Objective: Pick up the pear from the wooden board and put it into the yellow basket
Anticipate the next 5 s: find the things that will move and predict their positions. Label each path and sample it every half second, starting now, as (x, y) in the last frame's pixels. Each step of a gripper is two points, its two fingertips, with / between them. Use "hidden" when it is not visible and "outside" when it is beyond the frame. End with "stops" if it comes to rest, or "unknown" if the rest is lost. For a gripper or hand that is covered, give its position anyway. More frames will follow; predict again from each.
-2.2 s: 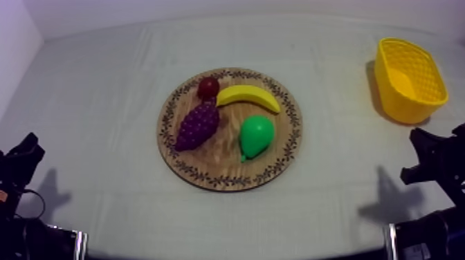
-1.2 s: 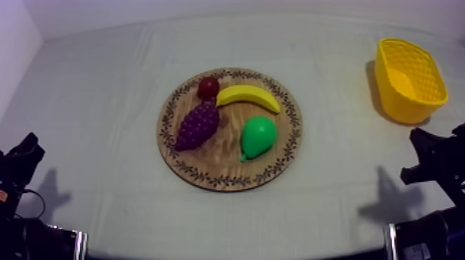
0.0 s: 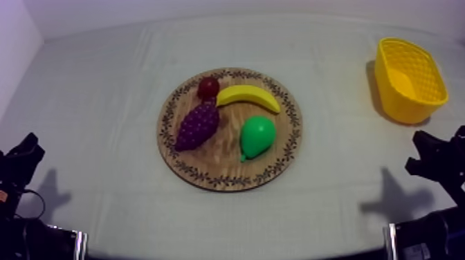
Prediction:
robot's right gripper: (415, 133)/(416, 133) (432, 116)/(432, 116) (453, 57)/(453, 57) outside (332, 5)/(332, 5) (298, 54)/(299, 54) (282, 80)/(283, 77) (272, 115)/(271, 106) (278, 129)/(272, 98) (278, 135)/(268, 99) (272, 138)/(261, 91)

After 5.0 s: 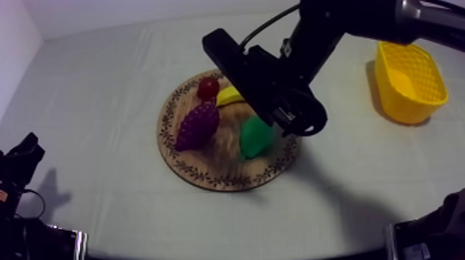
green pear: (257, 136) (257, 136) (257, 136) (257, 136) (255, 133) (257, 100) (264, 49) hidden (439, 23) (427, 52) (414, 76)
robot's right gripper: (272, 138)/(261, 91) (261, 144)/(250, 100) (261, 151)/(251, 109) (257, 157)/(246, 116) (256, 153)/(249, 123) (254, 125)/(252, 93) (274, 33)/(291, 6) outside (422, 18)/(448, 28) (406, 55)/(433, 63) (392, 72)/(420, 79)

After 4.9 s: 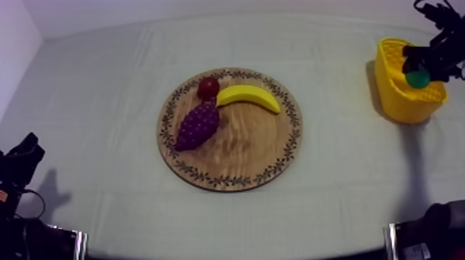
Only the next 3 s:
green pear: (418, 76) (399, 80) (407, 82) (407, 83) (403, 83) (401, 82) (399, 81)
robot's right gripper: (394, 71)/(421, 77) (387, 73)/(421, 80) (420, 57)/(427, 59) (436, 85)/(436, 85) (426, 128)/(427, 128) (418, 133)/(420, 133) (413, 132)/(419, 131)

